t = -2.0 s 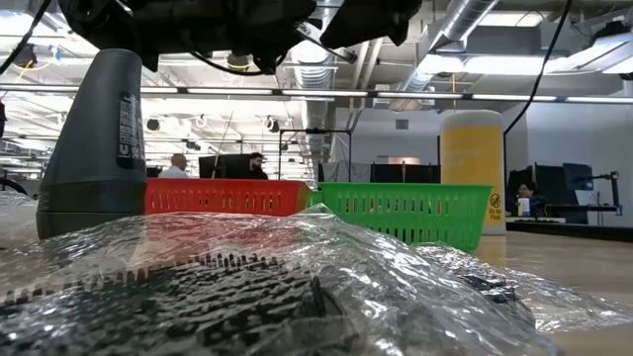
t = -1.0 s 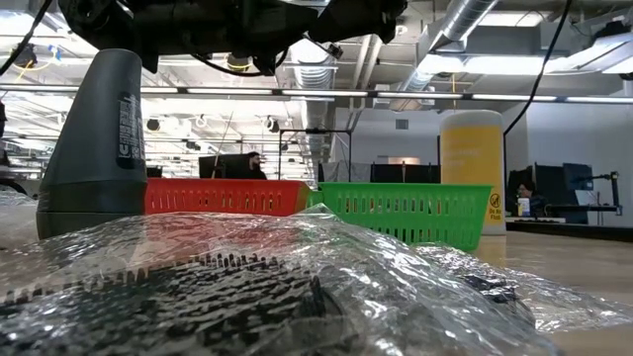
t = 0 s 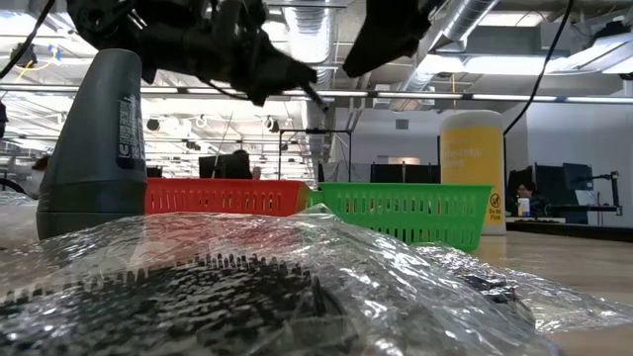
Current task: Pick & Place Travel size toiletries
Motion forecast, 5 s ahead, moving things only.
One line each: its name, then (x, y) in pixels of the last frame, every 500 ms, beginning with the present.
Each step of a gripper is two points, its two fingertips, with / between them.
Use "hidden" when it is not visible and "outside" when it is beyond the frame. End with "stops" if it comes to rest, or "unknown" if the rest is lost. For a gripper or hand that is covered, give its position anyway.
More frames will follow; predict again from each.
small blue tube: (312, 94) (291, 145) (284, 156) (282, 161) hidden hidden hidden hidden hidden hidden hidden
robot's left gripper: (317, 80)/(317, 78) (298, 134)/(299, 132) (292, 144)/(293, 143) (290, 145)/(295, 142) (284, 149)/(290, 146) (291, 163)/(297, 159) (299, 195)/(306, 193) (295, 214)/(303, 211) (295, 209)/(303, 207) (295, 216)/(303, 214) (300, 219)/(300, 219)
robot's right gripper: (345, 72)/(347, 75) (364, 69)/(366, 74) (383, 60)/(383, 66) (384, 59)/(384, 66) (387, 63)/(387, 68) (382, 74)/(381, 78) (385, 95)/(385, 97) (382, 97)/(383, 99) stops

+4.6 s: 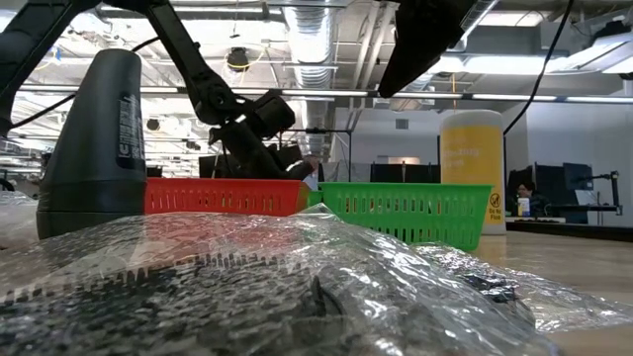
round mirror in clear bag: hidden hidden hidden hidden hidden hidden (322, 185) (322, 167) (325, 149) (327, 125) (318, 94)
robot's left gripper: (297, 218)/(305, 217) (300, 218)/(300, 218) (306, 196)/(306, 196) (300, 203)/(313, 199) (300, 223)/(314, 221) (308, 221)/(308, 221) (308, 189)/(308, 189) (304, 137)/(304, 137) (293, 139)/(293, 139) (296, 119)/(296, 119) (279, 58)/(279, 58)
robot's right gripper: (380, 96)/(381, 98) (380, 95)/(381, 97) (380, 95)/(381, 97) (379, 95)/(380, 97) (378, 94)/(379, 96) (378, 94)/(379, 96) (380, 94)/(380, 96) (385, 97)/(386, 99) (388, 99)/(390, 101) (388, 104)/(389, 106) (358, 92)/(360, 95)

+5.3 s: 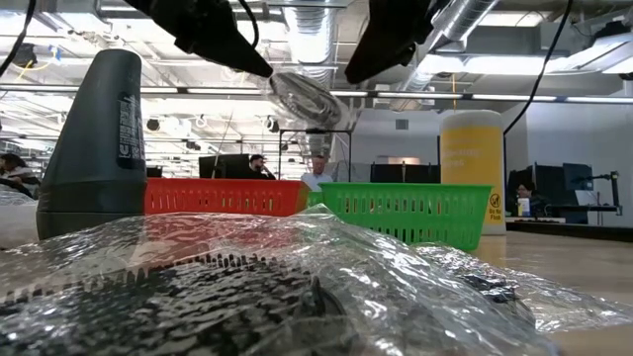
round mirror in clear bag: (308, 101) (309, 98) (313, 91) (314, 97) (332, 121) (365, 152) (383, 164) (395, 171) hidden hidden hidden
robot's left gripper: (271, 73)/(271, 73) (269, 73)/(269, 73) (279, 59)/(279, 59) (279, 60)/(279, 60) (272, 68)/(272, 68) (271, 69)/(271, 69) (271, 69)/(271, 69) (272, 69)/(272, 69) (272, 69)/(272, 69) (272, 70)/(272, 70) (277, 89)/(277, 89)
robot's right gripper: (347, 79)/(348, 83) (338, 82)/(341, 91) (319, 70)/(322, 88) (318, 87)/(318, 88) (336, 110)/(336, 111) (381, 148)/(382, 148) (397, 157)/(397, 157) (399, 185)/(399, 184) (386, 181)/(386, 179) (384, 171)/(384, 167) (349, 148)/(355, 148)

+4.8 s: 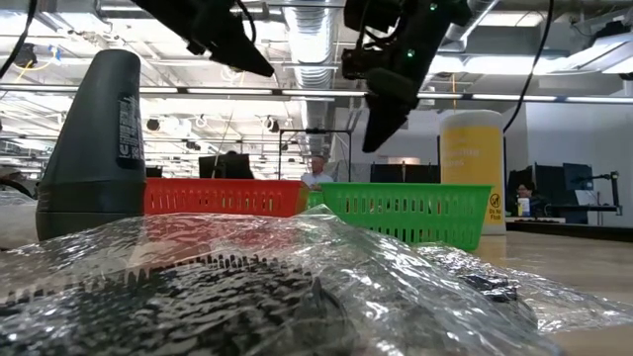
robot's left gripper: (273, 75)/(273, 75) (276, 112)/(276, 112) (280, 162)/(280, 162) (288, 185)/(289, 185) (293, 207)/(297, 207) (283, 215)/(288, 214) (285, 214)/(290, 213) (279, 213)/(284, 213) (277, 218)/(287, 217) (279, 224)/(285, 224) (278, 221)/(278, 221)
robot's right gripper: (365, 154)/(369, 153) (343, 151)/(350, 151) (336, 165)/(343, 165) (336, 179)/(342, 180) (336, 197)/(342, 198) (330, 220)/(336, 220) (328, 215)/(334, 215) (325, 211)/(332, 211) (326, 212)/(332, 212) (334, 216)/(339, 216) (335, 217)/(340, 216)

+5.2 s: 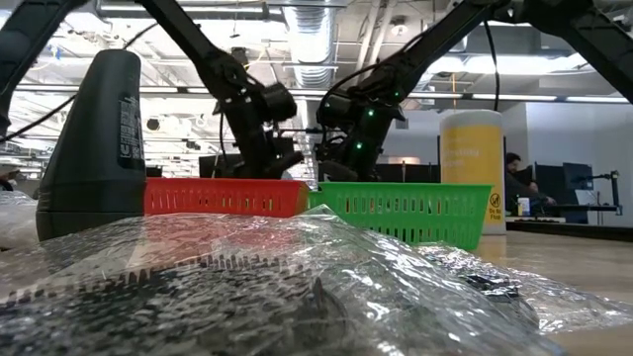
round mirror in clear bag: hidden hidden (302, 171) (306, 169) (309, 164) (312, 150) (315, 135) (313, 133) (311, 133) (329, 137) (362, 125)
robot's left gripper: (278, 204)/(278, 204) (264, 169)/(264, 169) (286, 156)/(286, 156) (291, 152)/(291, 152) (296, 149)/(296, 149) (304, 135)/(304, 135) (306, 113)/(306, 113) (307, 113)/(307, 113) (306, 114)/(306, 114) (293, 129)/(295, 126) (266, 129)/(268, 126)
robot's right gripper: (334, 217)/(339, 216) (321, 186)/(326, 187) (297, 157)/(301, 157) (302, 156)/(307, 153) (304, 153)/(309, 150) (310, 164)/(314, 161) (317, 147)/(322, 141) (320, 131)/(322, 129) (323, 131)/(323, 131) (342, 133)/(342, 133) (381, 117)/(381, 117)

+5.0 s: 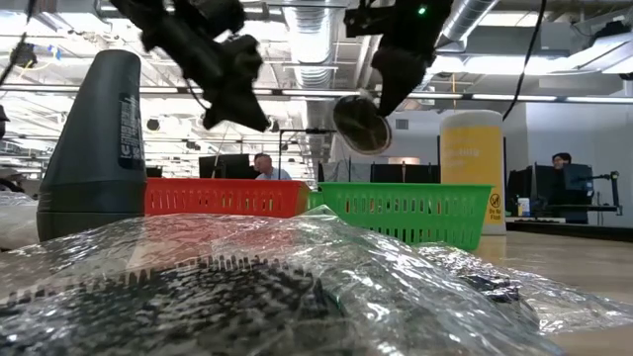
round mirror in clear bag: (362, 125) (395, 151) (394, 168) (394, 181) hidden hidden hidden hidden hidden hidden hidden
robot's left gripper: (266, 129)/(268, 126) (223, 118)/(224, 115) (218, 127)/(219, 124) (218, 127)/(219, 124) (210, 135)/(212, 133) (180, 173)/(185, 171) (170, 207)/(174, 209) (178, 203)/(182, 208) (169, 223)/(171, 228) (179, 208)/(179, 208) (188, 169)/(188, 169)
robot's right gripper: (381, 117)/(381, 117) (411, 139)/(411, 139) (420, 164)/(420, 164) (408, 171)/(410, 168) (401, 159)/(404, 152) (402, 155)/(405, 149) (401, 155)/(404, 149) (398, 155)/(401, 148) stops

